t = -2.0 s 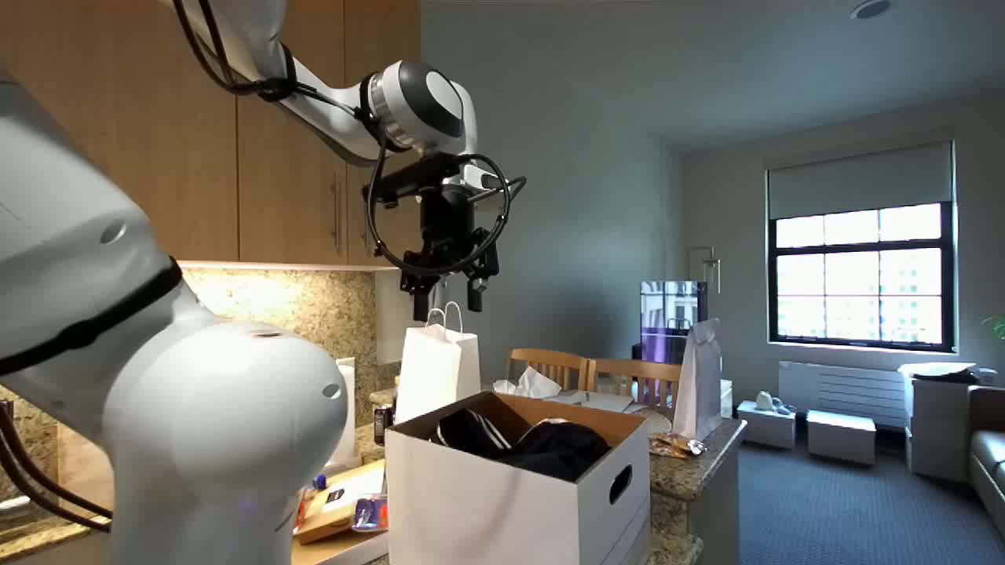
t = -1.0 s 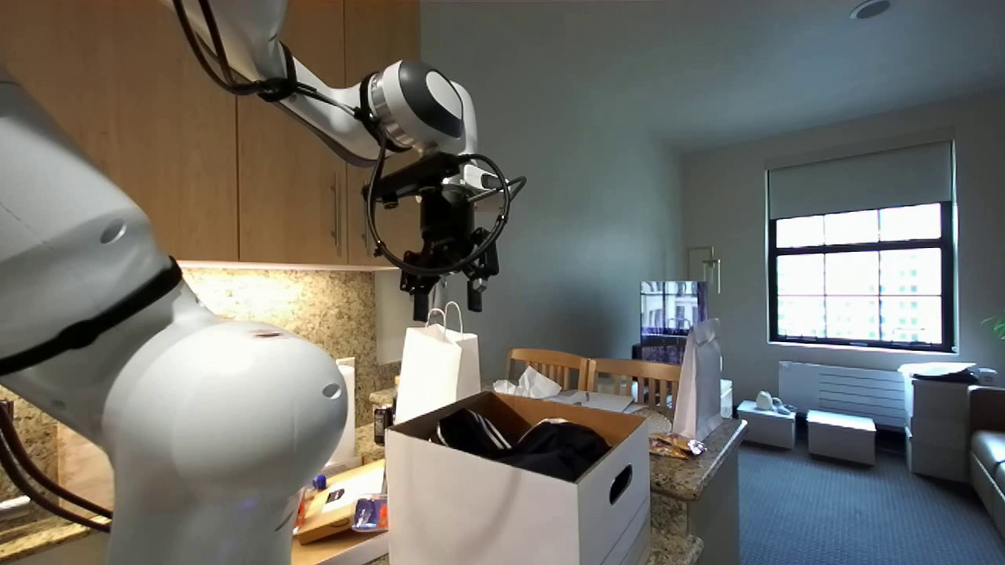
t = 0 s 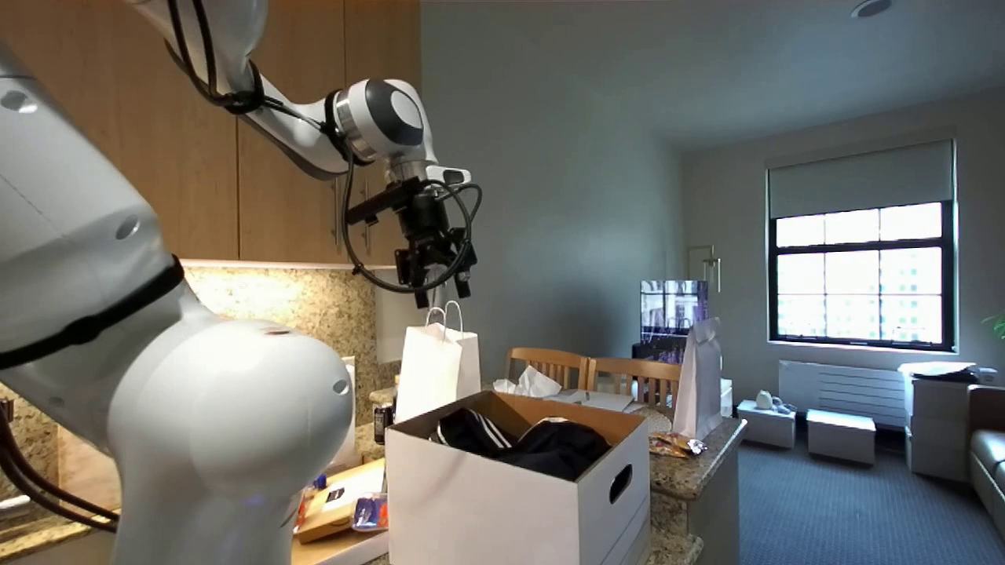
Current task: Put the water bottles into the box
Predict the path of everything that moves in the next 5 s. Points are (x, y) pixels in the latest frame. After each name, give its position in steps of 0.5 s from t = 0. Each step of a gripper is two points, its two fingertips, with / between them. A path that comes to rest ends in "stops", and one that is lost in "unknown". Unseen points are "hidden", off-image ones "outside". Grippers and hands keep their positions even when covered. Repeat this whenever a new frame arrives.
gripper: (465, 299)/(427, 309) (415, 322)/(381, 328) (366, 354)/(330, 355) (339, 376)/(302, 375) (326, 409)/(288, 407) (304, 424)/(264, 422) (298, 437)/(257, 437) (315, 448)/(282, 449) (301, 453)/(287, 454) (300, 453)/(290, 454) (312, 449)/(282, 451)

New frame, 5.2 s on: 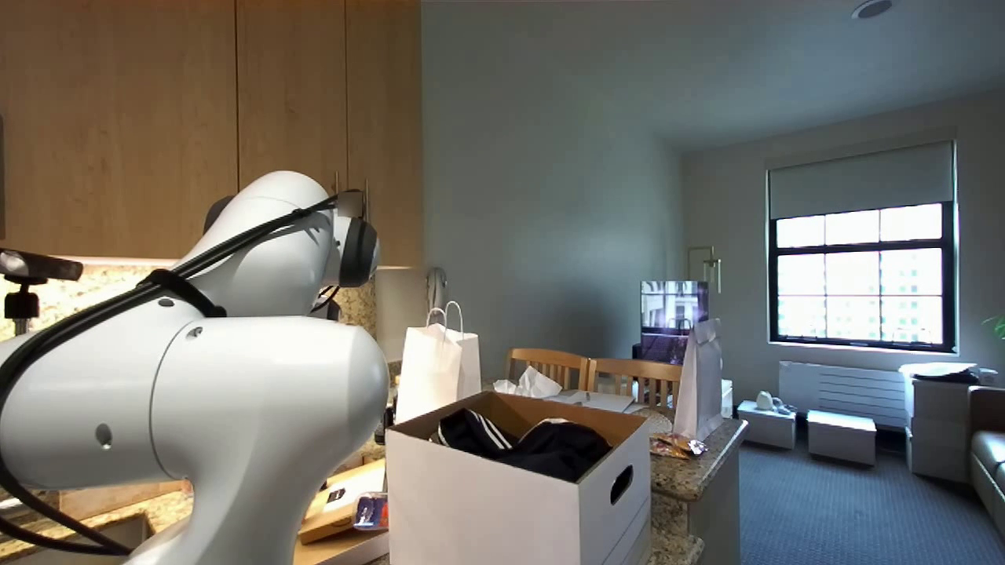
gripper: (317, 446)/(279, 449) (304, 451)/(274, 452) (290, 454)/(280, 454) (299, 453)/(286, 453) (311, 454)/(277, 453) (312, 454)/(269, 452) (299, 455)/(265, 453) (286, 459)/(274, 458) (287, 459)/(276, 459) (301, 458)/(268, 459) (297, 457)/(276, 458)

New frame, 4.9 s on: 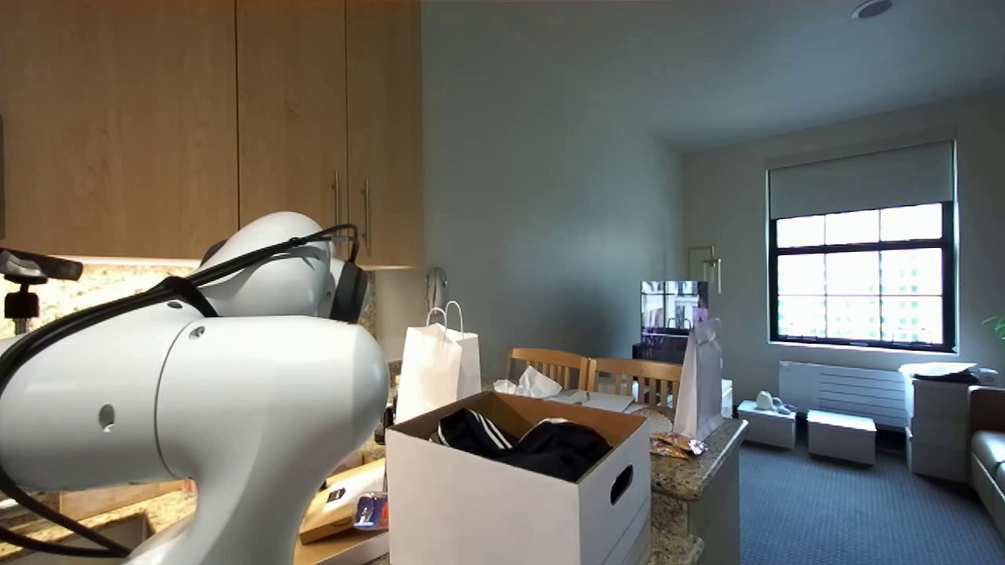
water bottle with red and blue label: hidden hidden hidden (367, 366) (407, 335) hidden hidden hidden hidden hidden hidden
gripper: (299, 457)/(274, 458) (295, 455)/(278, 457) (310, 402)/(294, 405) (343, 343)/(330, 347) (391, 298)/(381, 302) (453, 269)/(444, 271) (502, 238)/(478, 243) (444, 259)/(409, 268) (388, 316)/(348, 321) (360, 362)/(318, 365) (372, 419)/(333, 421)

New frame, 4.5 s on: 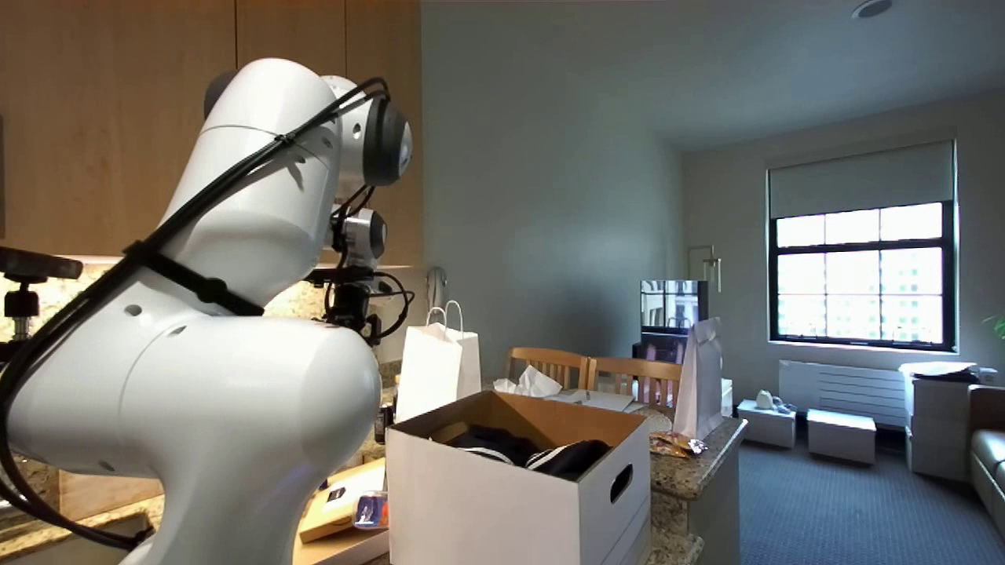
gripper: (359, 366)/(317, 369) (373, 422)/(334, 423) (388, 449)/(356, 451) (373, 469)/(346, 479) (371, 467)/(342, 485) (360, 473)/(327, 499) (378, 476)/(341, 502) (390, 486)/(347, 505) (386, 497)/(352, 511) (377, 500)/(363, 506) (372, 490)/(343, 499)

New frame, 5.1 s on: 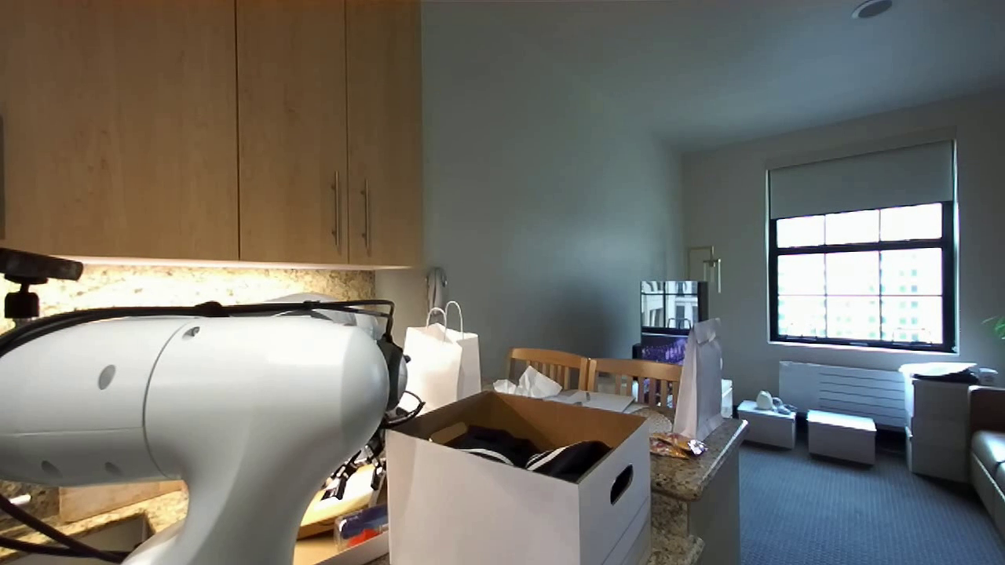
gripper: (374, 489)/(342, 498) (381, 484)/(345, 498) (389, 474)/(360, 485) (397, 473)/(372, 481) (386, 472)/(362, 480) (349, 464)/(323, 470) (329, 440)/(302, 443) (334, 450)/(308, 454) (335, 474)/(310, 474) (332, 480)/(309, 480) (332, 494)/(311, 496)

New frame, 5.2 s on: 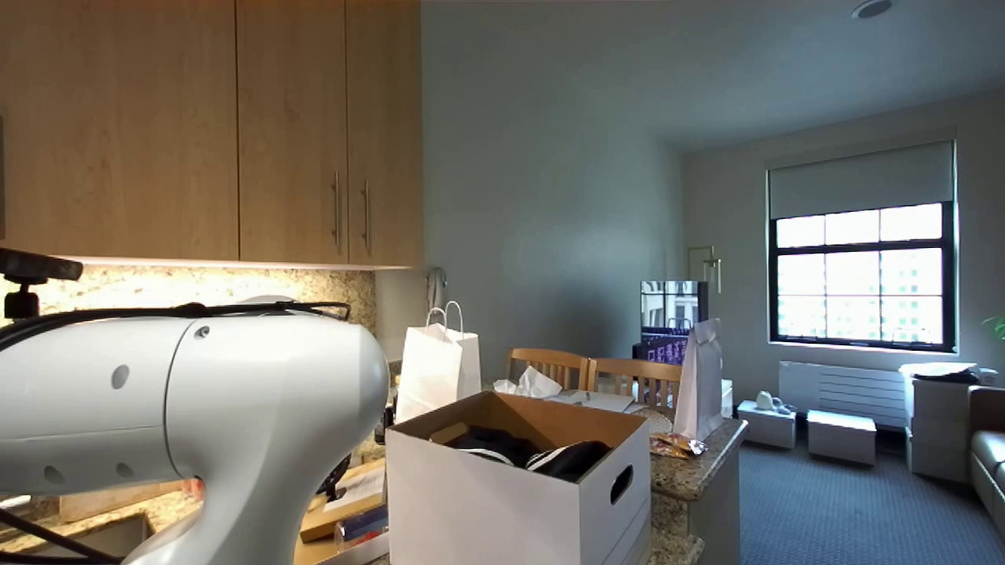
water bottle with red and blue label: hidden hidden hidden hidden hidden hidden hidden hidden (366, 326) (373, 311) (382, 284)
gripper: (332, 495)/(315, 497) (326, 503)/(323, 504) (321, 500)/(319, 501) (314, 490)/(311, 491) (326, 486)/(323, 487) (329, 462)/(326, 462) (355, 414)/(353, 414) (380, 364)/(380, 364) (397, 333)/(397, 332) (414, 313)/(415, 312) (419, 286)/(421, 286)

